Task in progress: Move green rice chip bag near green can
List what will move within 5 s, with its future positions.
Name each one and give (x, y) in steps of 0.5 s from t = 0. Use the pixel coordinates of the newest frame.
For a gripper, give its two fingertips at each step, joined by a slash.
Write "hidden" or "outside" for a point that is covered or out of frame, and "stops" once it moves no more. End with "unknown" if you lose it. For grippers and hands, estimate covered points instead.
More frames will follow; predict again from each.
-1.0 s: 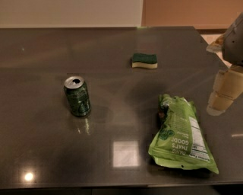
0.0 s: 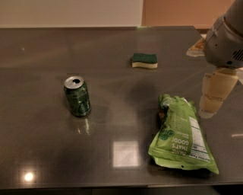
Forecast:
green rice chip bag: (182, 136) (182, 136) (182, 136) (182, 136) (182, 136) (183, 137) (185, 138) (177, 136) (156, 133) (135, 131) (121, 125)
robot gripper: (187, 54)/(204, 117) (169, 67)/(202, 123) (150, 80)/(199, 129) (144, 91)/(202, 131) (144, 101)/(208, 134) (151, 109)/(203, 134) (158, 117)/(197, 134) (158, 119)/(187, 133) (145, 114)/(166, 130) (127, 111)/(147, 127) (115, 105)/(133, 122)

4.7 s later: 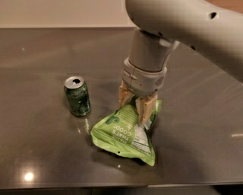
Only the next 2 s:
green rice chip bag: (129, 130) (117, 123) (112, 118) (109, 115) (106, 112)
robot gripper: (121, 109)/(141, 126) (111, 103)/(129, 120) (104, 96)/(125, 117) (99, 89)/(126, 116) (94, 82)/(127, 115)

